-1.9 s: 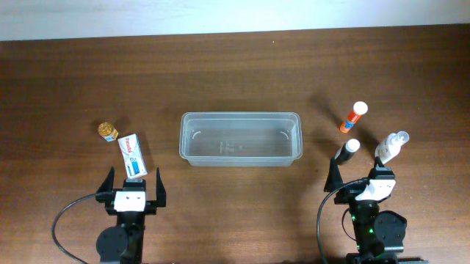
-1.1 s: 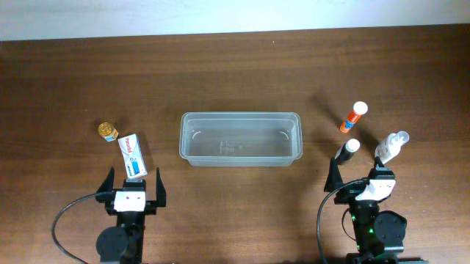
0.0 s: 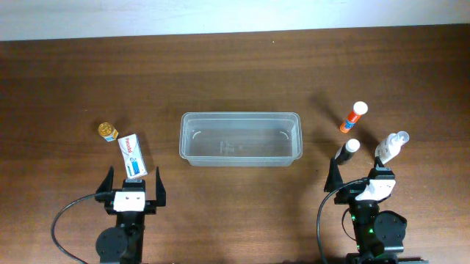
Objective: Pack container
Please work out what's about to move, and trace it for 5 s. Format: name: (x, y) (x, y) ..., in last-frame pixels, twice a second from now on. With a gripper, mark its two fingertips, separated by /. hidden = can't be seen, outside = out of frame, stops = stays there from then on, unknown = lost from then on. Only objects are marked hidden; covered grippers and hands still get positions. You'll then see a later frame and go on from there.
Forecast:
dark bottle with white cap: (347, 151) (347, 151) (347, 151) (347, 151) (347, 151) (347, 151) (347, 151) (348, 152) (336, 149) (306, 134) (286, 132)
robot's left gripper: (114, 168)/(156, 169) (116, 170)/(157, 170) (106, 164)/(150, 163) (122, 162)/(162, 163) (128, 164)/(166, 164) stops
robot's right gripper: (334, 159)/(371, 159) (333, 160)/(370, 159) (341, 156)/(381, 156) (336, 148)/(375, 151) (323, 149)/(358, 158) (329, 150)/(347, 156) (334, 147)/(353, 154) (348, 149)/(356, 153) (345, 150)/(350, 152) (302, 122)/(308, 121) (283, 133)/(287, 132)

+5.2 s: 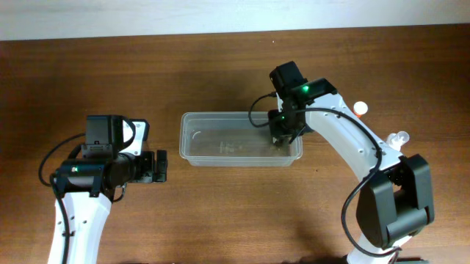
orange tube with white cap: (353, 117) (353, 117) (353, 117) (353, 117) (353, 117) (350, 119) (336, 125) (318, 135) (301, 144) (294, 148) (294, 148)
robot's right gripper: (280, 132)/(285, 132) (276, 134)/(297, 131) (324, 85)/(361, 88) (343, 110)/(374, 116) (350, 116)/(360, 117) (353, 115)/(359, 116) (309, 131)/(316, 130) (292, 151)/(300, 149) (290, 138)/(315, 135) (383, 107)/(424, 122) (378, 136)/(398, 144)

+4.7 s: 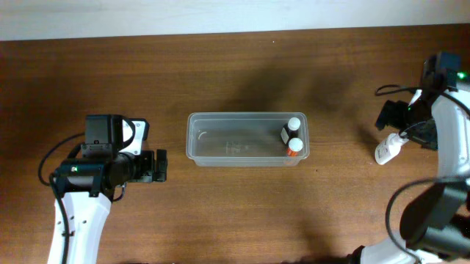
white squeeze bottle: (391, 147) (391, 147) (388, 147) (331, 132) (285, 121) (275, 132) (257, 147) (242, 149) stops
robot's left gripper: (128, 162)/(166, 163) (128, 162)/(166, 163) (128, 162)/(166, 163) (128, 162)/(166, 163) (128, 162)/(166, 163) (128, 162)/(166, 163) (128, 162)/(166, 163) (128, 162)/(166, 163) (92, 136)/(132, 124) (90, 133)/(123, 119) (108, 143)/(121, 136)
robot's right gripper: (381, 128)/(417, 144) (381, 138)/(395, 143) (384, 140)/(390, 143) (351, 119)/(358, 120) (285, 114)/(291, 113) (275, 119)/(282, 118) (272, 119)/(286, 117) (355, 80)/(400, 93) (354, 145)/(391, 159) (349, 154)/(385, 167) (349, 154)/(385, 167)

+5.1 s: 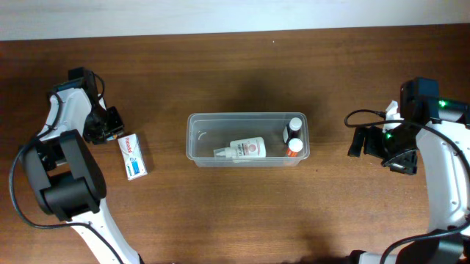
small jar with gold lid: (109, 132) (109, 131) hidden hidden hidden hidden hidden (238, 133) stops
white Panadol box: (133, 156) (133, 156) (133, 156) (133, 156) (133, 156) (133, 156) (133, 156) (134, 156) (132, 134) (183, 128) (215, 138)
robot's left gripper: (109, 142)/(120, 136) (108, 140)/(120, 135) (122, 114)/(137, 110) (219, 123)/(232, 127) (236, 136)/(249, 141) (225, 138)/(246, 146) (118, 112)/(158, 104) (122, 169)/(152, 154) (131, 162)/(140, 158) (190, 114)/(200, 120) (214, 141)/(221, 148)

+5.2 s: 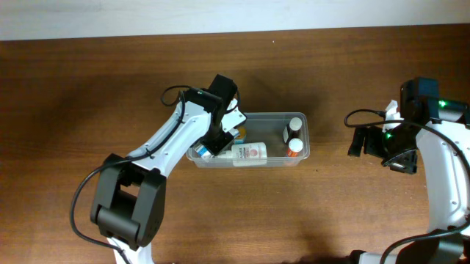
robot's left gripper: (213, 142)/(220, 149) (212, 139)/(220, 145) (209, 145)/(219, 146) (202, 146)/(226, 145) (194, 135)/(225, 134) (205, 129)/(212, 129) (209, 138)/(214, 138) (209, 123)/(215, 124) (213, 131)/(218, 131) (209, 132)/(216, 133) (131, 108)/(169, 100)
robot's right gripper: (349, 153)/(385, 166) (349, 153)/(385, 166) (349, 153)/(385, 166) (349, 153)/(385, 166) (349, 153)/(385, 166) (349, 153)/(385, 166) (349, 153)/(385, 166) (349, 153)/(385, 166) (349, 153)/(385, 166) (349, 153)/(385, 166) (325, 116)/(363, 118)

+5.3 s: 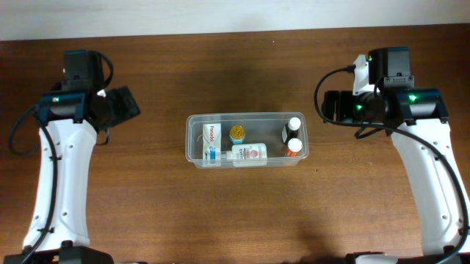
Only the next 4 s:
robot's left gripper: (91, 125)/(129, 108) (89, 168)/(131, 153) (95, 200)/(136, 185) (96, 201)/(136, 186) (96, 202)/(136, 186) (96, 202)/(136, 186) (98, 203)/(136, 188) (122, 167)/(163, 171) (123, 166)/(164, 171)
robot's right gripper: (323, 109)/(361, 109) (343, 156)/(385, 155) (341, 175)/(383, 175) (337, 176)/(379, 169) (319, 167)/(357, 157) stops

